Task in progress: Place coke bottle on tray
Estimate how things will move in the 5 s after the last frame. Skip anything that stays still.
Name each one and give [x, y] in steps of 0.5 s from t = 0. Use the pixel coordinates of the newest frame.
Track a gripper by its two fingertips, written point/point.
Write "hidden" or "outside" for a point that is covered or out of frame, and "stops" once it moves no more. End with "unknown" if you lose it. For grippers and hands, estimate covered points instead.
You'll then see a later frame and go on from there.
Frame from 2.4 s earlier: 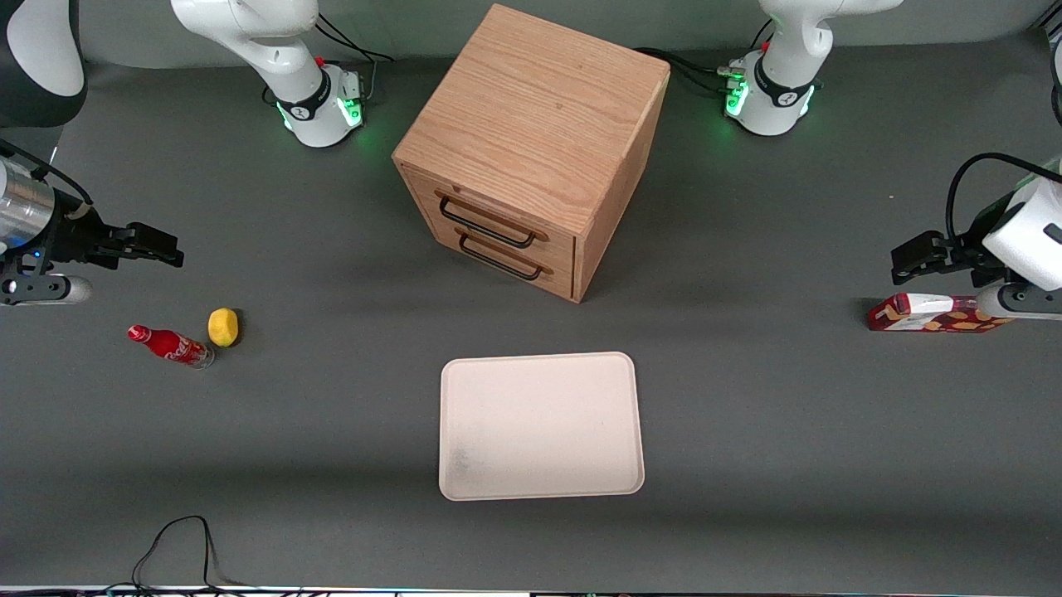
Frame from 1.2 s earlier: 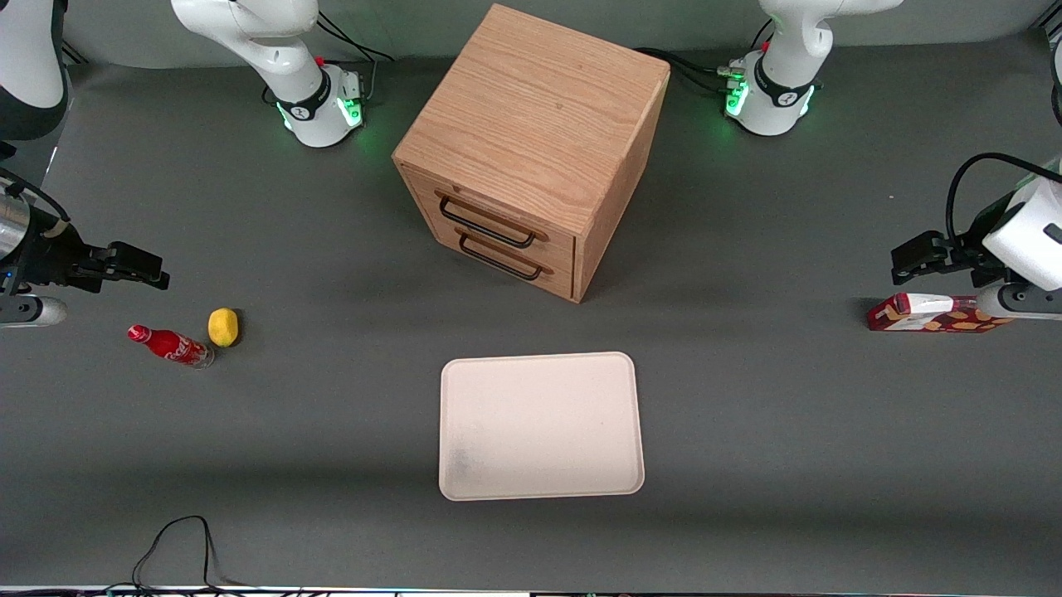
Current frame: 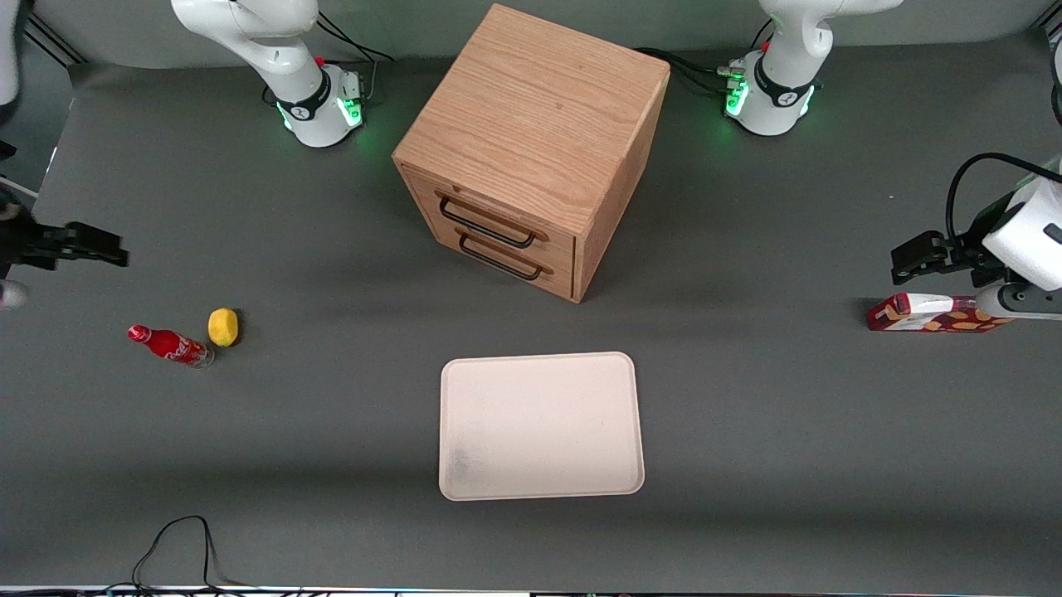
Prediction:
red coke bottle: [174, 347] [174, 347] [174, 347] [174, 347] [174, 347] [174, 347] [174, 347] [175, 349] [157, 353] [123, 355] [177, 372]
gripper: [58, 264]/[124, 260] outside/[52, 259] [10, 301]/[71, 295] [68, 332]/[121, 327] [106, 338]/[154, 333] [113, 341]/[156, 336] [131, 341]/[155, 338] [138, 341]/[154, 339] [113, 346]/[131, 343] [67, 344]/[89, 339] [121, 360]/[143, 354]

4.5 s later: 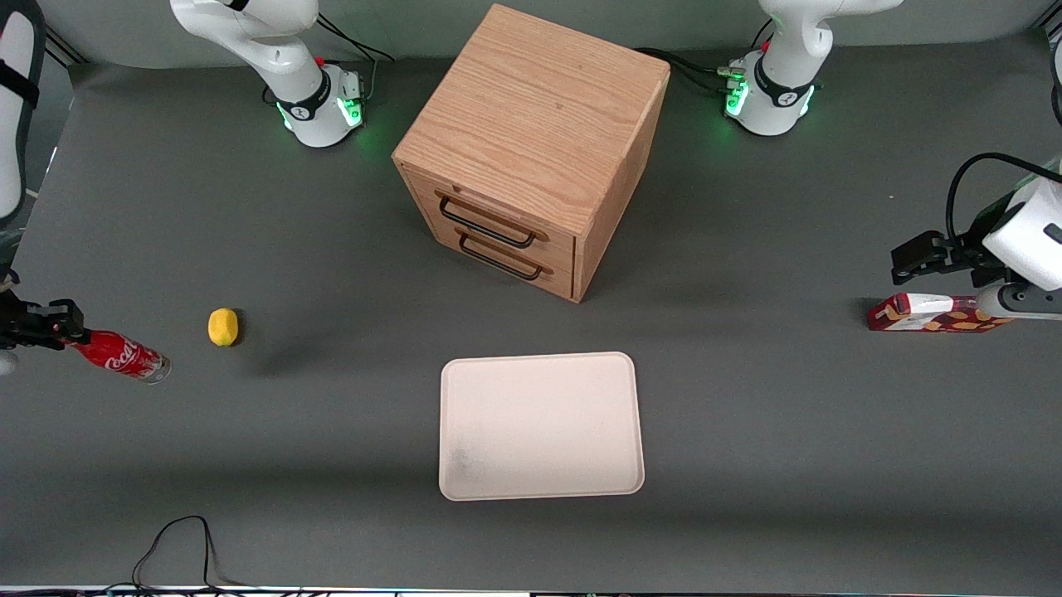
red coke bottle: [119, 355] [183, 373] [304, 418] [424, 463] [450, 457] [456, 458] stops
gripper: [65, 343]/[87, 338] [137, 363]/[159, 356] [301, 421]/[321, 412] [389, 454]/[406, 445] [418, 447]/[433, 438] [420, 446]/[440, 434] [403, 454]/[450, 426] [347, 445]/[397, 419] [223, 399]/[279, 382] [143, 325]/[197, 320] [103, 310]/[157, 309]

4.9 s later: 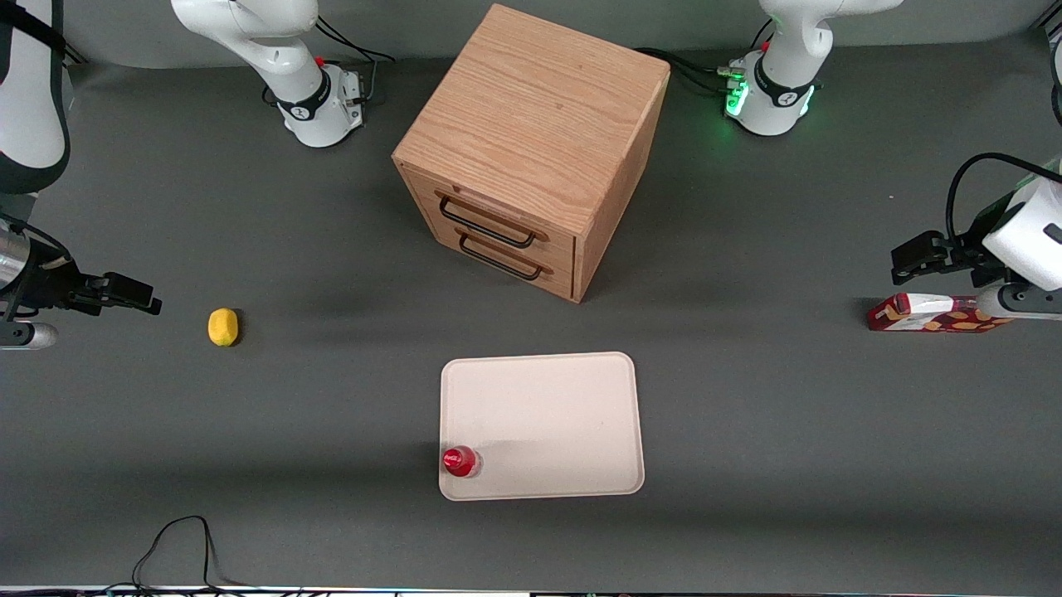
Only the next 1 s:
gripper: [103, 310]/[157, 309] [78, 305]/[133, 308] [71, 302]/[127, 305]

